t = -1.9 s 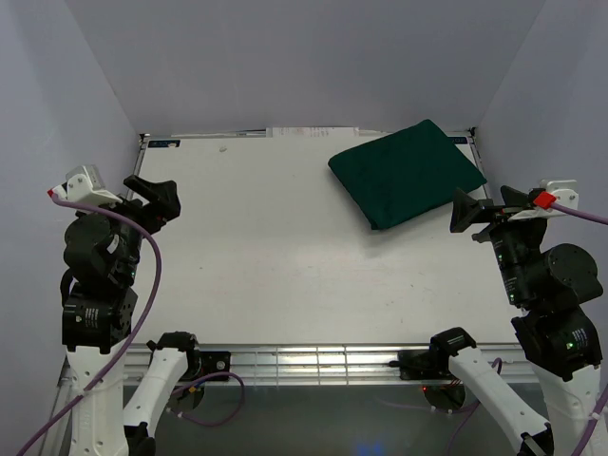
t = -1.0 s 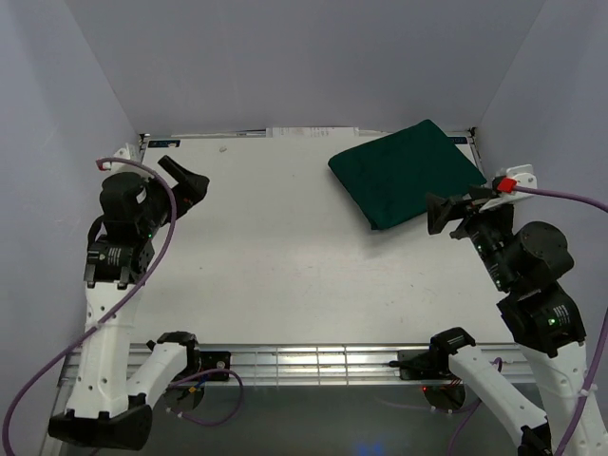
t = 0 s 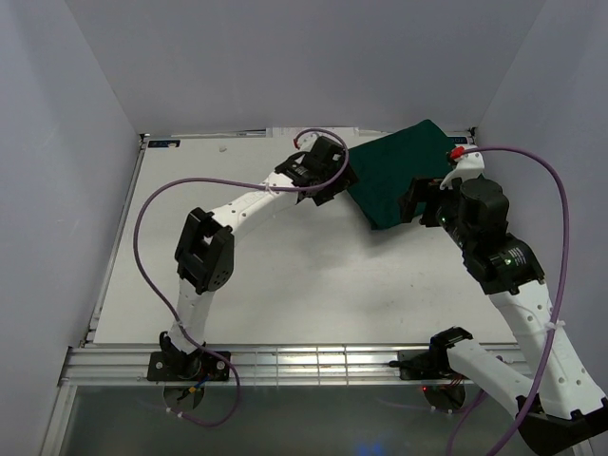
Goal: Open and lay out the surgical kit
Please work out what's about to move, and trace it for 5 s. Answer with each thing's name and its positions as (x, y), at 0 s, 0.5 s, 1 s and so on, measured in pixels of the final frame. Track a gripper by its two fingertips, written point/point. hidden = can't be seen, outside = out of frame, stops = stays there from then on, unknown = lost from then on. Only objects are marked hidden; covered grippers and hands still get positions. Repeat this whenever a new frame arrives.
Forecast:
dark green surgical wrap: (405, 174) (405, 174) (405, 174) (405, 174) (405, 174) (405, 174) (404, 174) (394, 178) (369, 186) (341, 197) (328, 202)
robot's left gripper: (332, 196)/(356, 181) (350, 205)/(368, 195) (357, 200)/(371, 192) (356, 203)/(370, 196) (357, 206)/(371, 199) (359, 205)/(370, 200) (363, 202)/(368, 200) (348, 202)/(351, 200) (313, 208)/(317, 208) (279, 207)/(283, 207) (267, 211)/(271, 211)
robot's right gripper: (399, 196)/(433, 194) (399, 202)/(433, 200) (398, 190)/(431, 188) (428, 140)/(460, 146) (467, 140)/(497, 148) (457, 157)/(480, 163) (458, 162)/(474, 166) (457, 164)/(458, 165) (432, 184)/(434, 185) (405, 205)/(405, 205) (393, 209)/(394, 209)

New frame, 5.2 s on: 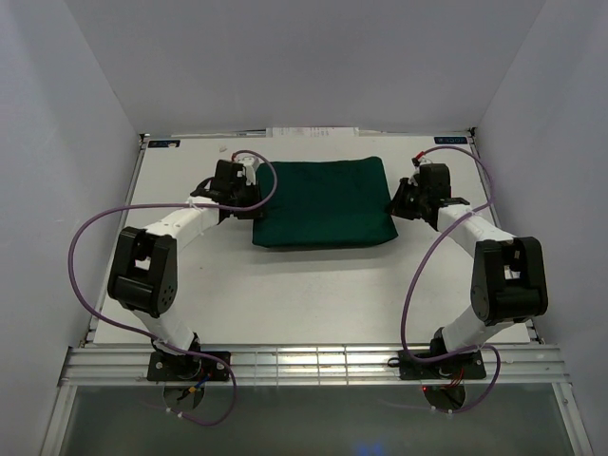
robot's left gripper: (260, 214)/(264, 214) (253, 212)/(257, 211) (247, 214)/(258, 213) (229, 197)/(256, 190) (186, 191)/(216, 175) (154, 205)/(183, 182) (157, 206)/(186, 183) (161, 207)/(190, 185) (163, 208)/(191, 187) (163, 208)/(191, 186) (167, 210)/(195, 189)
robot's right gripper: (388, 210)/(388, 210) (380, 211)/(381, 211) (378, 211)/(383, 212) (369, 198)/(391, 199) (291, 213)/(316, 197) (235, 246)/(250, 226) (236, 242)/(245, 228) (241, 240)/(250, 226) (246, 238)/(250, 231) (250, 230)/(250, 230) (262, 203)/(262, 203)

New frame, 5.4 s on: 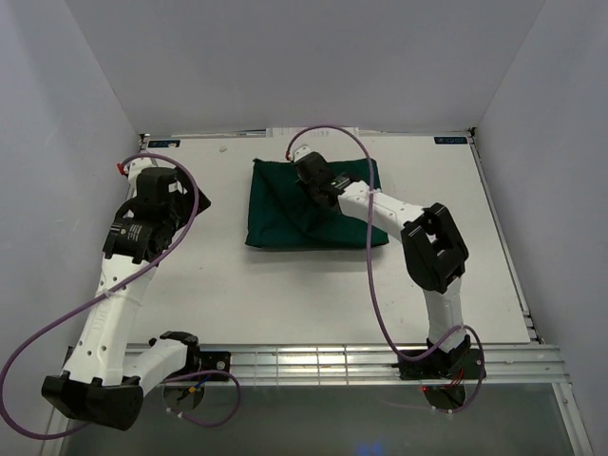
dark green surgical wrap: (315, 205) (324, 203) (343, 205) (363, 207) (374, 207) stops
robot's left gripper: (173, 216)/(201, 196) (178, 218)/(207, 200) (185, 221)/(213, 204) (188, 223)/(216, 206) (190, 224)/(218, 208) (193, 225)/(221, 210) (229, 213)/(259, 207) (329, 222)/(357, 237) (361, 226)/(380, 245) (364, 227)/(379, 244) (364, 231)/(376, 247)
robot's right gripper: (322, 195)/(322, 195) (418, 174)/(418, 174) (471, 201)/(471, 201) (504, 214)/(504, 214) (520, 216)/(520, 216) (509, 214)/(525, 213) (452, 184)/(484, 194) (429, 222)/(456, 240) (433, 236)/(460, 256) stops

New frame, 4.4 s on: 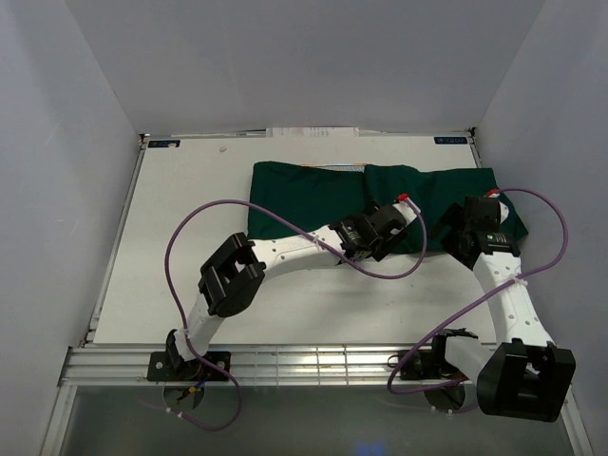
dark green surgical wrap: (379, 208) (379, 208) (379, 208) (379, 208) (379, 208) (375, 207) (349, 208) (327, 209) (320, 211) (316, 213) (313, 214)
robot's left gripper: (364, 226)/(381, 244) (363, 231)/(376, 247) (367, 231)/(373, 240) (370, 234)/(370, 234) (351, 208)/(351, 208) (261, 179)/(261, 179) (166, 163)/(166, 163) (110, 198)/(110, 198) (100, 225)/(100, 225) (94, 234)/(94, 234) (95, 237)/(102, 235)
robot's right gripper: (433, 237)/(459, 257) (432, 237)/(459, 257) (431, 238)/(458, 258) (430, 237)/(456, 257) (430, 236)/(456, 256) (426, 234)/(452, 253) (412, 235)/(440, 250) (396, 237)/(424, 247) (389, 239)/(417, 247) stops

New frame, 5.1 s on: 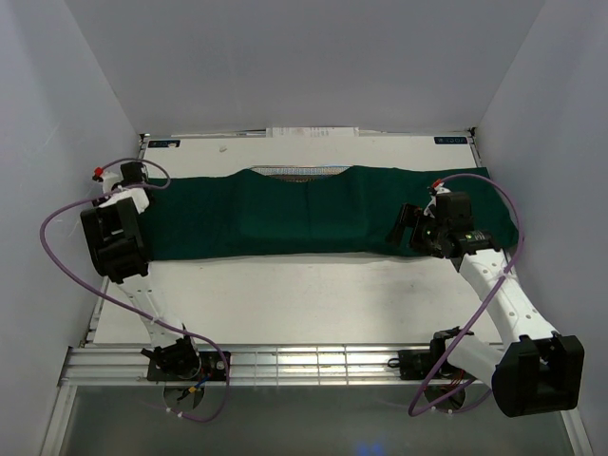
robot's left gripper: (96, 236)/(107, 232) (110, 215)/(134, 197) (147, 215)/(166, 198) (148, 213)/(166, 196) (145, 215)/(162, 199) (140, 217)/(157, 201) (135, 215)/(153, 200) (128, 213)/(147, 199) (125, 214)/(145, 198) (137, 189)/(158, 171) (196, 165)/(216, 151)
robot's right gripper: (387, 239)/(415, 246) (396, 230)/(425, 236) (409, 206)/(439, 215) (411, 207)/(441, 216) (415, 207)/(444, 217) (415, 209)/(445, 219) (417, 208)/(446, 220) (418, 220)/(445, 234) (416, 218)/(443, 233) (419, 196)/(446, 211) (416, 196)/(444, 209)

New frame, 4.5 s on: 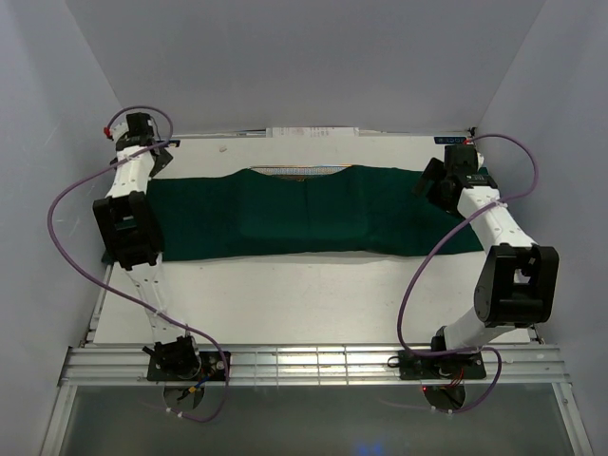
robot's left gripper: (141, 185)/(162, 167) (198, 167)/(217, 154) (207, 179)/(225, 169) (205, 181)/(222, 172) (205, 185)/(222, 178) (205, 185)/(220, 179) (200, 185)/(219, 177) (198, 186)/(218, 177) (201, 184)/(215, 178) (206, 181)/(209, 180) (209, 181)/(209, 181)
robot's right gripper: (419, 195)/(446, 210) (415, 196)/(443, 209) (412, 201)/(440, 213) (412, 203)/(440, 215) (411, 205)/(438, 216) (410, 205)/(437, 217) (409, 206)/(437, 217) (408, 206)/(435, 217) (407, 207)/(435, 218) (407, 207)/(435, 218) (409, 197)/(437, 209)

